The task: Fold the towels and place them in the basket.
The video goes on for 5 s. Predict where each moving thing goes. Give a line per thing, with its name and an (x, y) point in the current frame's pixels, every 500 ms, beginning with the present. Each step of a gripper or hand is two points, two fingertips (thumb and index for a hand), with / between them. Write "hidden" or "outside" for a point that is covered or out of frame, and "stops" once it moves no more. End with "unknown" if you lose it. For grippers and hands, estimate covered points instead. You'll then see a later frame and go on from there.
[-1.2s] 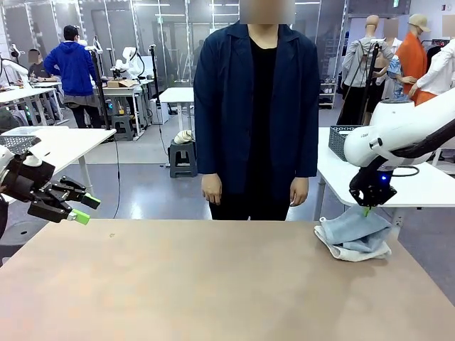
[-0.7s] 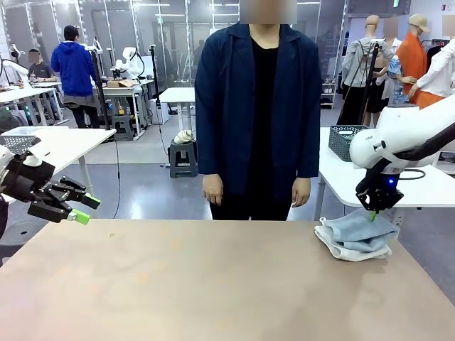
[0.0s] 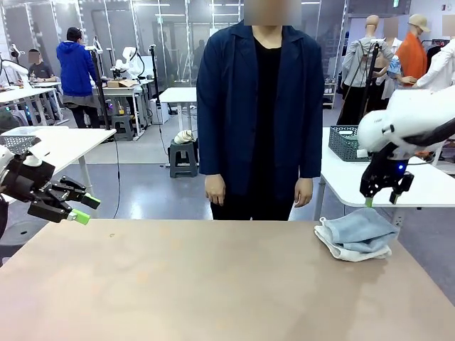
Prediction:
light blue towel: (360, 229) (360, 229) (360, 229) (360, 229) (360, 229) (360, 230) (360, 230) (351, 195) (351, 124) (353, 117) (355, 126)
white towel: (352, 242) (352, 242) (352, 242) (352, 242) (352, 242) (352, 242) (352, 242) (349, 213) (352, 141) (354, 131) (356, 139)
hand on the left: (223, 199)/(221, 205) (225, 200)/(223, 206) (227, 200)/(225, 207) (233, 200)/(231, 207) (234, 200)/(232, 207) (231, 197)/(228, 203) (227, 192)/(224, 198) (215, 199)/(213, 205) (249, 212)/(245, 219) (273, 206)/(268, 214) (292, 196)/(285, 203)
hand on the right: (296, 203)/(296, 207) (299, 203)/(300, 207) (305, 205)/(307, 210) (308, 206)/(311, 213) (308, 207)/(310, 214) (331, 214)/(337, 217) (360, 222)/(371, 222) (352, 186)/(359, 184) (345, 119)/(341, 124) (345, 107)/(340, 114) (346, 110)/(343, 116)
robot's right gripper: (391, 203)/(369, 205) (433, 144)/(407, 146) outside/(438, 108) stops

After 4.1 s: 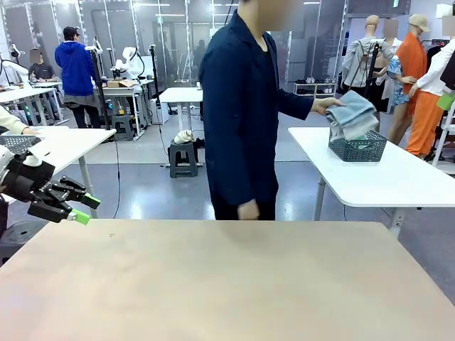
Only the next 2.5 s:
light blue towel: (351, 109) (353, 119) (356, 128) (358, 136) stops
white towel: (353, 125) (355, 133) (356, 140) (357, 146) stops
hand on the left: (258, 215)/(254, 222) (277, 204)/(271, 211) (296, 194)/(289, 201) (310, 187)/(301, 193) (302, 194)/(291, 199) (291, 201)/(279, 207)
hand on the right: (344, 104)/(337, 112) (345, 108)/(340, 114) (347, 111)/(344, 117) (348, 114)/(346, 119) outside outside

